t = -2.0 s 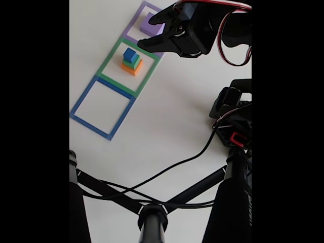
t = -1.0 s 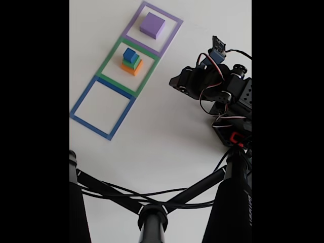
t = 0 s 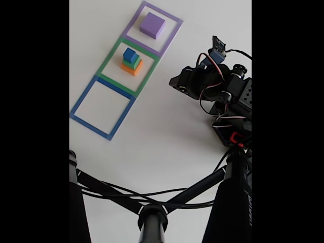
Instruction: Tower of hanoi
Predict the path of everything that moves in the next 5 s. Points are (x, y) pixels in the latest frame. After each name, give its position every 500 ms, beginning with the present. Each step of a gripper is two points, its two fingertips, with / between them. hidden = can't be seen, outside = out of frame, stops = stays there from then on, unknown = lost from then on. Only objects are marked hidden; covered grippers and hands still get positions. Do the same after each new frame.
black robot gripper: (170, 83)/(172, 81) (170, 83)/(172, 81) (164, 76)/(172, 74) (162, 54)/(172, 52) (164, 24)/(173, 23) (167, 2)/(177, 1) (178, 13)/(197, 3) (177, 20)/(205, 6) (168, 24)/(200, 10) (159, 31)/(190, 14) (154, 39)/(183, 21)

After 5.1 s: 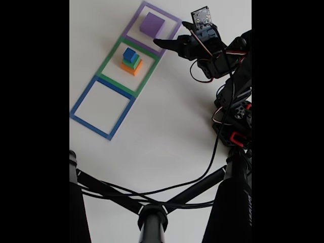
purple block: (152, 26) (152, 26) (152, 26) (152, 26) (152, 24) (152, 22) (152, 19) (152, 9) (155, 4) (157, 15) (147, 50)
black robot gripper: (153, 41)/(182, 23) (146, 42)/(173, 22) (144, 39)/(170, 20) (140, 39)/(165, 20) (142, 36)/(165, 21) (146, 32)/(165, 22) (145, 31)/(165, 20) (146, 20)/(166, 10) (150, 15)/(170, 1) (153, 34)/(177, 5) (150, 71)/(165, 34)

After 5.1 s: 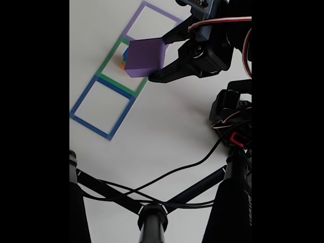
purple block: (145, 57) (128, 78) (110, 100) (107, 103) (104, 106) stops
black robot gripper: (149, 78)/(163, 39) (131, 95)/(142, 64) (113, 112)/(120, 88) (110, 116)/(116, 91) (107, 119)/(112, 95) (108, 120)/(112, 95) (108, 123)/(111, 95) (115, 111)/(117, 86) (141, 76)/(143, 63) (168, 47)/(172, 39) (165, 51)/(179, 33)

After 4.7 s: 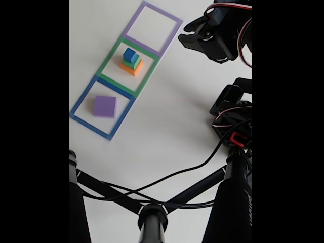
small blue cube: (130, 55) (130, 55) (130, 55) (130, 55) (130, 55) (130, 55) (130, 55) (130, 55) (129, 48) (134, 46) (145, 62)
black robot gripper: (179, 37)/(184, 29) (156, 60)/(175, 35) (135, 63)/(151, 41) (127, 69)/(142, 46) (122, 70)/(137, 47) (122, 66)/(135, 47) (123, 63)/(133, 48) (124, 59)/(131, 48) (122, 53)/(130, 42) (128, 53)/(135, 38) (139, 71)/(144, 54)

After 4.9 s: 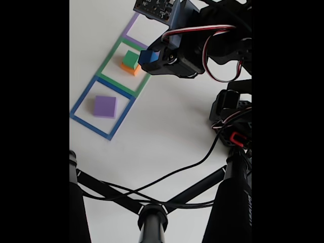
small blue cube: (148, 58) (130, 79) (112, 99) (108, 101) (105, 101) stops
black robot gripper: (142, 67)/(148, 50) (126, 88)/(129, 70) (108, 105)/(111, 91) (105, 107)/(107, 94) (102, 107)/(104, 95) (100, 107)/(103, 93) (99, 119)/(102, 95) (115, 78)/(119, 64) (143, 45)/(146, 37) (162, 40)/(171, 25) (146, 52)/(165, 28)

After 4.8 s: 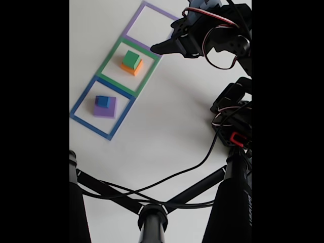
green block: (131, 60) (131, 60) (131, 60) (131, 60) (131, 60) (131, 59) (132, 58) (132, 57) (139, 42) (148, 23) (153, 12)
black robot gripper: (151, 49)/(171, 25) (139, 56)/(157, 32) (127, 64)/(144, 39) (125, 67)/(143, 42) (122, 70)/(138, 46) (122, 72)/(137, 49) (124, 68)/(137, 50) (127, 64)/(137, 50) (134, 49)/(145, 36) (142, 31)/(155, 17) (147, 20)/(161, 6)

